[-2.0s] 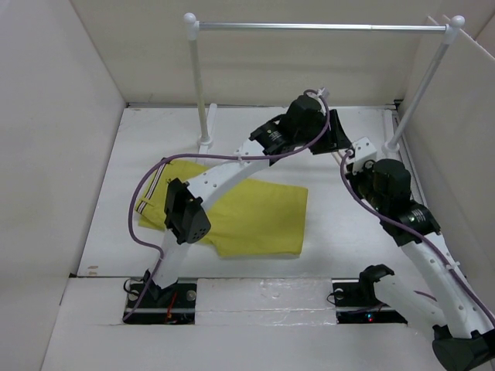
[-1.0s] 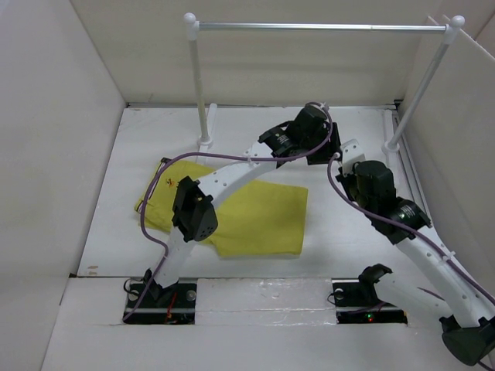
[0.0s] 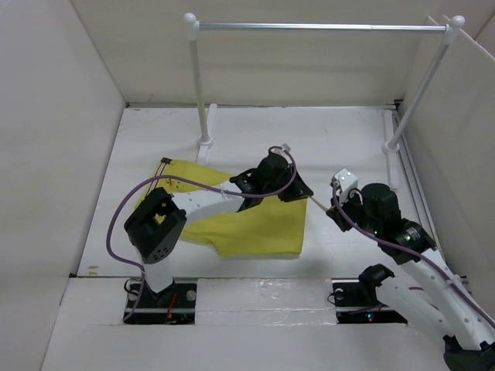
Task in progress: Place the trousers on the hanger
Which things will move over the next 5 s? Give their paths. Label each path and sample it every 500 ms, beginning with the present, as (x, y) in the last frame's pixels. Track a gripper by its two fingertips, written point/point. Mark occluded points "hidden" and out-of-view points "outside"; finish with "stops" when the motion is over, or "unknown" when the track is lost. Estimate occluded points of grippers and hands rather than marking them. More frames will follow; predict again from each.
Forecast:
yellow trousers: (224, 209) (224, 209) (224, 209) (224, 209) (224, 209) (243, 212) (252, 215) (255, 216) (256, 216) (260, 216) (266, 210)
white hanger: (313, 199) (313, 215) (304, 227) (300, 223) (297, 222) (308, 209) (311, 210) (310, 216) (310, 214) (306, 211) (300, 201)
robot's left gripper: (309, 195)/(313, 193) (305, 212)/(307, 211) (296, 221)/(298, 221) (296, 218)/(298, 218) (289, 218)/(291, 218) (285, 212)/(287, 211) (294, 229)/(299, 229) (308, 234)/(316, 232) (306, 233)/(316, 230) (303, 228)/(305, 227) (294, 222)/(297, 222)
robot's right gripper: (329, 209)/(329, 209) (318, 215)/(330, 201) (315, 224)/(315, 224) (297, 223)/(304, 219) (295, 220)/(295, 220) (313, 208)/(313, 208) (317, 218)/(317, 218) (317, 215)/(317, 215) (321, 212)/(321, 212) (332, 210)/(332, 210) (343, 200)/(343, 200)

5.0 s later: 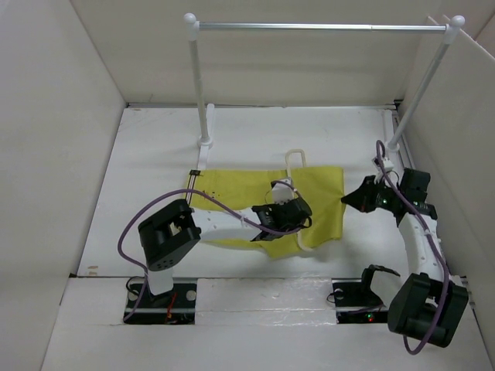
yellow trousers: (267, 209) (276, 204) (292, 198) (289, 203) (291, 205) (289, 207) (276, 200) (284, 200) (284, 201) (276, 193) (282, 170)
white hanger: (299, 200) (288, 200) (279, 206) (286, 203) (291, 198) (292, 207) (280, 197) (287, 198) (286, 197) (280, 190) (291, 161)
robot's left gripper: (293, 221)/(296, 221) (278, 218)/(281, 218) (268, 222)/(270, 222) (279, 211)/(282, 211) (291, 201)/(293, 201) (289, 215)/(292, 214) (286, 212)/(297, 212) (290, 211)/(294, 211) (286, 213)/(289, 213) (282, 206)/(285, 206) (291, 143)/(309, 141)
robot's right gripper: (344, 197)/(344, 197) (356, 190)/(356, 190) (370, 180)/(370, 180) (357, 198)/(371, 198) (302, 220)/(310, 209) (276, 238)/(283, 233) (286, 237)/(287, 237) (284, 244)/(295, 237) (273, 228)/(282, 223) (272, 224)/(275, 222) (282, 179)/(285, 177)

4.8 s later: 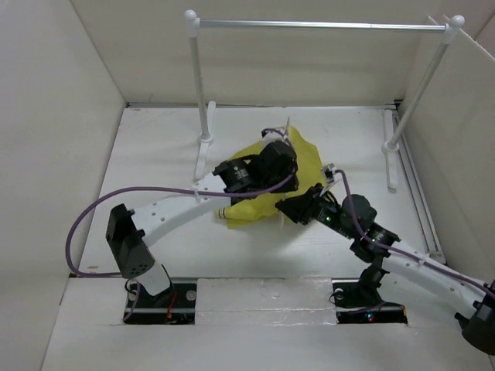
yellow trousers: (272, 178) (297, 158) (304, 153) (307, 160) (308, 162) (308, 162) (308, 162) (307, 161) (304, 161) (306, 162) (304, 170)
white hanger: (285, 172) (300, 145) (320, 126) (319, 139) (319, 141) (319, 141) (319, 141) (315, 142) (311, 146) (323, 136) (326, 140)
robot's left gripper: (287, 182)/(298, 182) (283, 100)/(302, 98) (255, 129)/(273, 130) (240, 163)/(256, 164) (270, 171)/(283, 173) (276, 181)/(288, 184) (276, 189)/(288, 192) (278, 191)/(289, 194) (275, 191)/(286, 194) (263, 187)/(275, 189) (300, 142)/(317, 139)
robot's right gripper: (275, 203)/(278, 201) (288, 165)/(292, 165) (340, 109)/(342, 109) (365, 96)/(365, 96) (354, 174)/(369, 176) (351, 170)/(356, 176) (361, 161)/(369, 168) (342, 158)/(345, 165) (331, 161)/(331, 161) (345, 130)/(345, 130) (343, 146)/(343, 146)

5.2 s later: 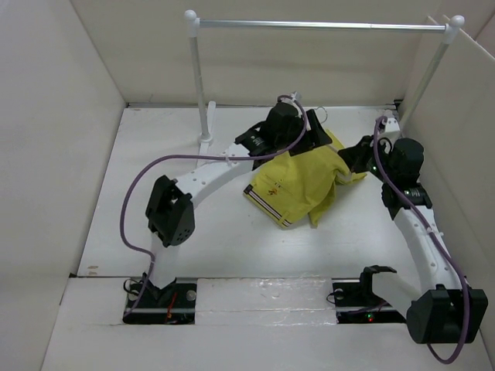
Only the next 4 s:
yellow trousers: (302, 175) (301, 175) (299, 174) (296, 150) (296, 127) (312, 109) (337, 94) (351, 82) (361, 109)
white hanger: (325, 145) (322, 154) (320, 159) (319, 132) (321, 107) (339, 85) (359, 71) (373, 57) (378, 74)
robot's left gripper: (313, 146)/(331, 141) (327, 149)/(329, 147) (323, 162)/(326, 161) (320, 158)/(323, 157) (321, 112)/(337, 107) (293, 102)/(317, 101) (255, 135)/(284, 137) (227, 169)/(256, 170) (215, 163)/(246, 161)
robot's right gripper: (339, 150)/(339, 150) (336, 160)/(336, 160) (317, 176)/(327, 172) (313, 176)/(314, 176) (320, 140)/(320, 139) (338, 111)/(339, 111) (355, 91)/(356, 92) (364, 75)/(365, 76) (397, 62)/(419, 64)

